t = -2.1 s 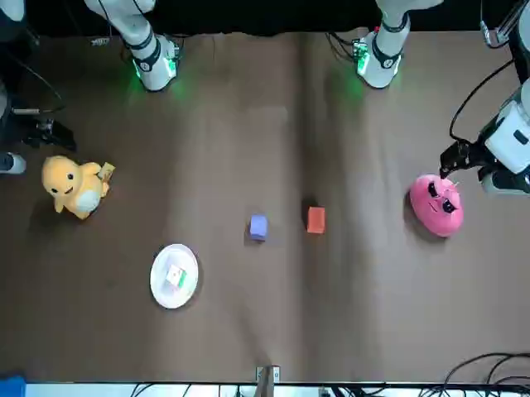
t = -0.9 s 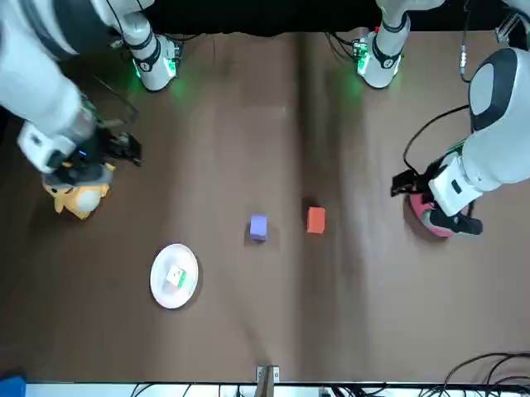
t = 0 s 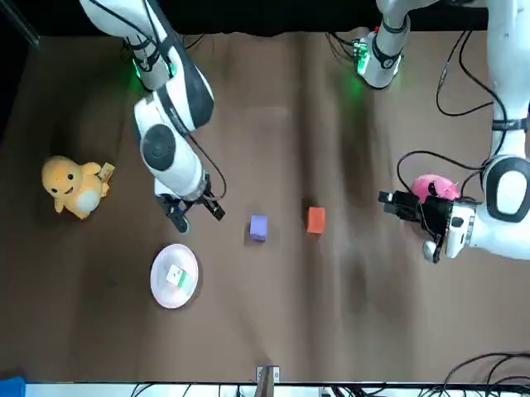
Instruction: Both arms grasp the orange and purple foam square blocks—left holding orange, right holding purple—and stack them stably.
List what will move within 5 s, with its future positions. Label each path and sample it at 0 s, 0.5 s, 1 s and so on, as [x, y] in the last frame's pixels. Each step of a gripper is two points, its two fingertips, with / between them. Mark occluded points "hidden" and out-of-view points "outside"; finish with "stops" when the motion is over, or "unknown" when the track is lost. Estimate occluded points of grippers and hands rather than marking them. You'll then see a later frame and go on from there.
orange foam block: [316, 220] [316, 220] [316, 220] [316, 220] [316, 220] [316, 220] [316, 220] [316, 220] [315, 220] [312, 219] [297, 216]
left gripper: [220, 219]/[219, 207] [238, 235]/[240, 212] [245, 243]/[247, 215] [251, 249]/[254, 218] [253, 250]/[257, 217] [255, 247]/[259, 216] [254, 242]/[258, 217] [248, 245]/[254, 219] [244, 248]/[251, 221] stops
right gripper: [379, 194]/[384, 208] [374, 192]/[370, 222] [358, 199]/[355, 233] [342, 207]/[339, 243] [325, 208]/[322, 242] [323, 205]/[321, 238] [321, 198]/[318, 229] [320, 199]/[317, 229] [318, 201]/[316, 230] [314, 205]/[311, 229] [300, 205]/[295, 226]

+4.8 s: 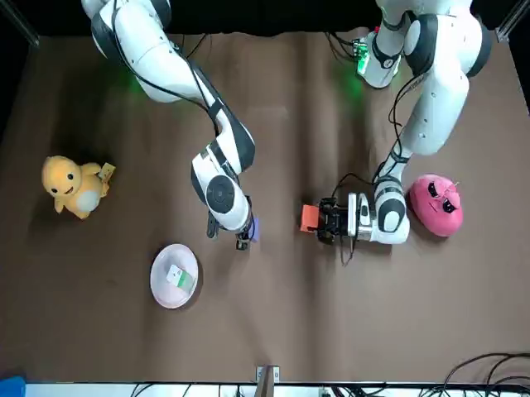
purple foam block: [251, 228] [248, 229] [247, 228] [258, 217] [273, 209] stops
orange foam block: [310, 218] [280, 213] [277, 213] stops
left gripper: [244, 248]/[251, 220] [241, 249]/[248, 221] [240, 248]/[247, 220] [250, 238]/[259, 210] [265, 228]/[273, 201] [270, 227]/[277, 200] stops
right gripper: [312, 208]/[308, 229] [283, 201]/[278, 223] [280, 202]/[275, 223] stops

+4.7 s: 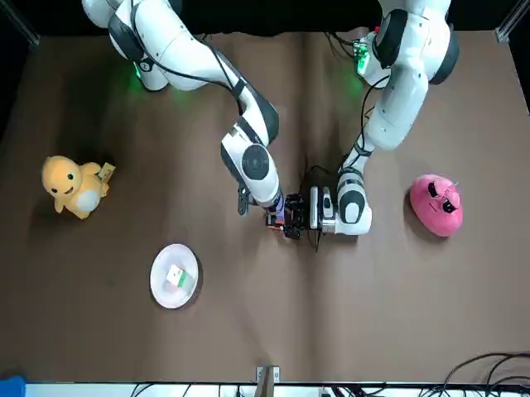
left gripper: [272, 225]/[279, 199] [272, 226]/[279, 199] [272, 226]/[279, 198] [272, 227]/[280, 197] [271, 227]/[279, 196] [269, 227]/[277, 196] [262, 232]/[269, 202] [256, 238]/[262, 207] [211, 233]/[217, 209] [156, 225]/[163, 211] [90, 200]/[95, 190]
right gripper: [279, 203]/[274, 225] [279, 203]/[274, 226] [280, 202]/[275, 229] [281, 202]/[277, 232] [283, 202]/[279, 236] [287, 205]/[284, 239] [300, 211]/[297, 247] [312, 217]/[311, 256] [322, 216]/[322, 254] [330, 213]/[333, 250] [345, 205]/[353, 240]

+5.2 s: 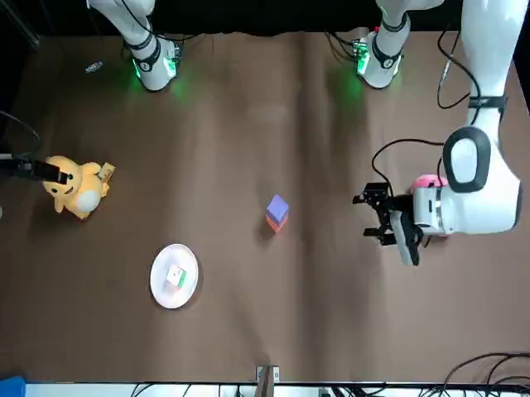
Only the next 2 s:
left gripper: [65, 184]/[68, 175] [65, 170]/[66, 159] [64, 164]/[65, 152] [63, 160]/[64, 147] [62, 160]/[62, 146]
right gripper: [353, 200]/[364, 233] [370, 192]/[371, 200] [396, 157]/[398, 168] [414, 133]/[418, 147] [415, 135]/[418, 149]

